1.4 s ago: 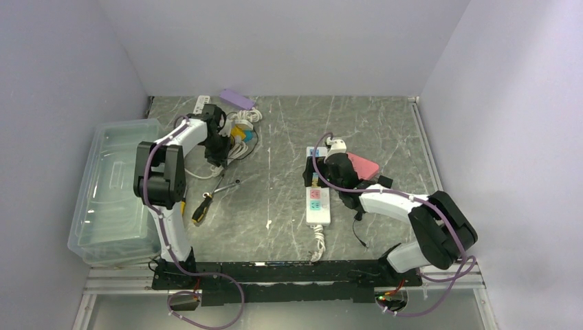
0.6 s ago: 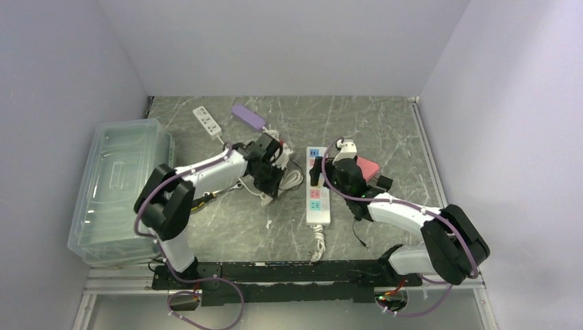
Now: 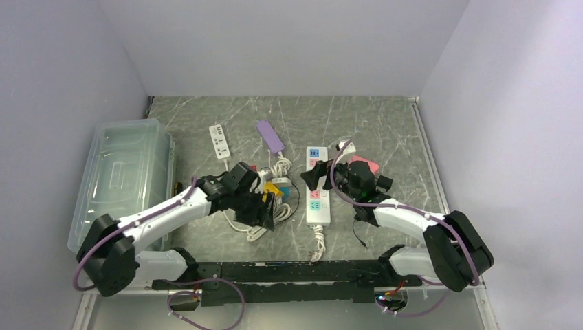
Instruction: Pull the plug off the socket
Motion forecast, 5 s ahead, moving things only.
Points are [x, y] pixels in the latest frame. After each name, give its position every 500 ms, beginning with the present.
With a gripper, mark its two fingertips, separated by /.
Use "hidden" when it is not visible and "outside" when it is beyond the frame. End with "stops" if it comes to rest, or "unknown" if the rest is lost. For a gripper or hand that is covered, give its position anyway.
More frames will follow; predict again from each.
yellow cube socket: [271, 191] [271, 192] [271, 193] [273, 194] [274, 192] [275, 189] [276, 190] [280, 193] [283, 197] stops
purple power strip: [271, 137] [271, 137] [271, 137] [271, 138] [271, 138] [271, 138] [271, 138] [274, 141] [276, 146] stops
bundled white cable: [270, 222] [271, 222] [272, 222] [274, 220] [276, 219] [277, 218] [278, 218] [280, 220] [282, 223] stops
robot's left gripper: [256, 225]/[273, 228] [247, 182]/[268, 181] [255, 186]/[273, 189] [265, 185]/[282, 191] [261, 178]/[280, 184] [249, 161]/[267, 163] [249, 161]/[267, 163] [255, 162]/[271, 165] [270, 174]/[281, 174] [274, 181]/[282, 182] [278, 184]/[282, 185]
robot's right gripper: [302, 174]/[322, 168] [290, 186]/[305, 175] [281, 189]/[296, 178] [289, 179]/[308, 172] [293, 174]/[313, 170] [280, 173]/[295, 172] [276, 176]/[289, 177] [283, 179]/[292, 178] [287, 184]/[296, 179] stops

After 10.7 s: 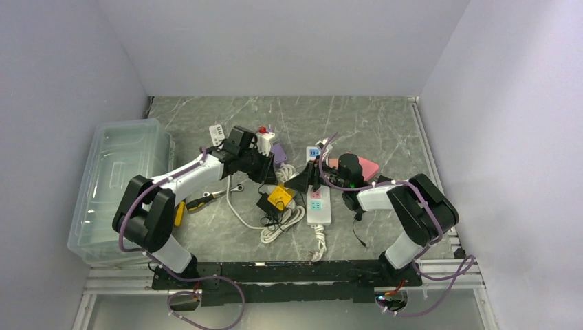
yellow cube socket: [280, 198] [276, 197] [272, 194] [268, 192] [268, 192] [267, 193] [267, 193] [266, 193] [265, 192] [261, 189] [259, 187]
black power adapter: [268, 206] [264, 206] [260, 205] [257, 204] [257, 204] [257, 205] [258, 205] [258, 205] [258, 204] stops
blue plug: hidden [289, 190] [283, 187] [279, 184] [281, 186] [282, 187] [283, 188] [283, 188] [282, 186] [279, 182] [277, 179]
purple power strip: [276, 148] [275, 146] [273, 141] [271, 138] [271, 138] [271, 138] [271, 138] [271, 138] [271, 137] [269, 134] [267, 132]
bundled white cable: [282, 223] [280, 223] [278, 221] [276, 220] [276, 220] [276, 220] [276, 220] [276, 220] [275, 219] [274, 216] [273, 213]
robot's left gripper: [275, 181]/[277, 182] [271, 182]/[273, 183] [265, 180]/[268, 180] [260, 180]/[263, 180] [248, 172]/[267, 173] [260, 173]/[279, 181] [264, 179]/[281, 188] [266, 183]/[280, 190] [264, 181]/[278, 186] [258, 177]/[271, 179] [257, 176]/[270, 178]
robot's right gripper: [286, 183]/[293, 178] [282, 181]/[291, 173] [291, 171]/[304, 165] [329, 167]/[346, 170] [333, 171]/[349, 176] [333, 166]/[356, 173] [344, 162]/[368, 169] [343, 161]/[367, 168] [328, 163]/[351, 164] [285, 176]/[302, 169] [272, 190]/[282, 184]

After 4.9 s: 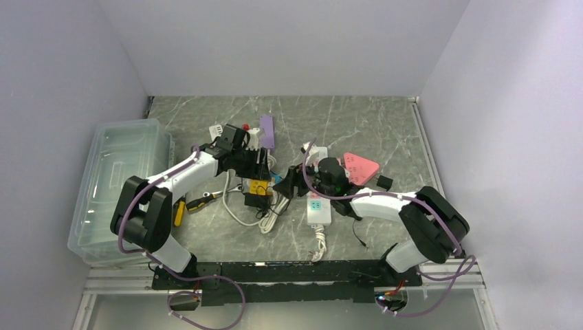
yellow cube socket: [259, 187] [259, 187] [258, 186] [256, 184] [254, 182] [252, 179] [251, 178] [255, 180] [256, 181] [258, 183] [260, 184]
blue plug: [277, 179] [277, 179] [277, 178] [275, 176] [272, 173] [269, 169] [270, 168] [273, 170] [274, 171] stops
bundled white cable: [273, 213] [273, 213] [273, 212] [272, 208] [272, 202] [271, 197] [269, 197] [271, 201] [271, 202] [273, 203] [275, 204]
robot's left gripper: [257, 177]/[270, 178] [257, 176]/[270, 178] [256, 176]/[270, 177] [253, 175]/[267, 175] [250, 173]/[263, 172] [247, 167]/[260, 167] [247, 166]/[259, 166] [251, 169]/[263, 169] [251, 170]/[263, 169] [255, 172]/[267, 173] [256, 172]/[269, 174]
robot's right gripper: [274, 187]/[285, 180] [272, 194]/[278, 190] [276, 192]/[276, 192] [273, 196]/[273, 196] [257, 228]/[257, 227] [254, 220]/[268, 205] [267, 191]/[276, 183] [268, 191]/[275, 185] [269, 190]/[276, 186] [271, 189]/[274, 187] [274, 190]/[276, 188]

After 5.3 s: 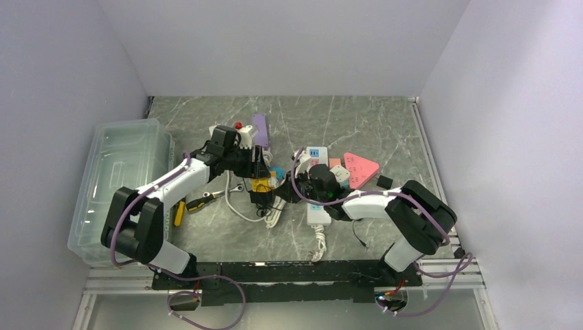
yellow cube socket: [261, 184] [260, 187] [263, 185] [263, 187] [269, 186] [271, 192] [274, 192] stops
black power adapter: [261, 197] [260, 201] [265, 199] [267, 203] [274, 203] [276, 207] stops
blue plug: [279, 173] [277, 177] [281, 175] [281, 179] [285, 177] stops
bundled white cable: [277, 204] [275, 208] [280, 205] [282, 207] [288, 206] [291, 209] stops
robot's left gripper: [257, 173]/[269, 174] [255, 177]/[267, 178] [257, 173]/[269, 174] [261, 169]/[261, 169] [258, 161]/[270, 168] [266, 175]/[277, 189] [268, 176]/[279, 193] [270, 177]/[282, 196] [271, 181]/[281, 197] [269, 182]/[280, 199] [270, 187]/[278, 199]
robot's right gripper: [274, 191]/[277, 190] [273, 196]/[275, 194] [276, 190]/[279, 188] [276, 192]/[278, 191] [281, 190]/[283, 189] stops

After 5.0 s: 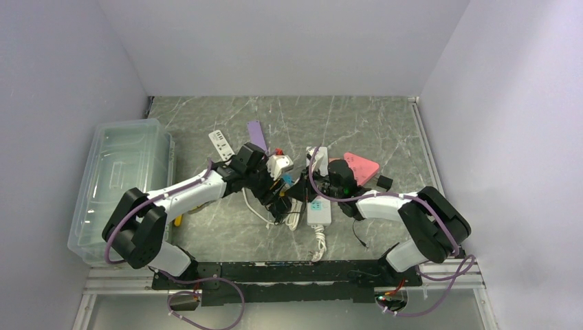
yellow cube socket: [278, 191] [279, 187] [290, 184] [290, 181] [290, 180] [288, 179] [287, 179] [286, 179] [284, 182] stops
black power adapter: [280, 207] [282, 206] [294, 202] [293, 200] [293, 199] [291, 198] [291, 198] [290, 198] [288, 199] stops
blue plug: [287, 180] [290, 177] [303, 172] [304, 171] [304, 170] [304, 169] [303, 168] [303, 168] [301, 170] [298, 172] [295, 171]
robot's left gripper: [270, 187]/[278, 199] [268, 183]/[281, 198] [268, 163]/[282, 172] [274, 171]/[284, 166] [276, 175]/[285, 168] [280, 178]/[287, 171] [282, 177]/[288, 172] [282, 176]/[287, 172] [279, 174]/[287, 171] stops
robot's right gripper: [285, 193]/[286, 191] [285, 192]/[287, 191] [296, 189]/[299, 187] [294, 187]/[297, 185] [293, 185]/[296, 183] [292, 185]/[295, 183] [291, 184]/[294, 182] [291, 183]/[294, 181] [292, 183]/[295, 182] [288, 190]/[291, 189] [289, 185]/[292, 184]

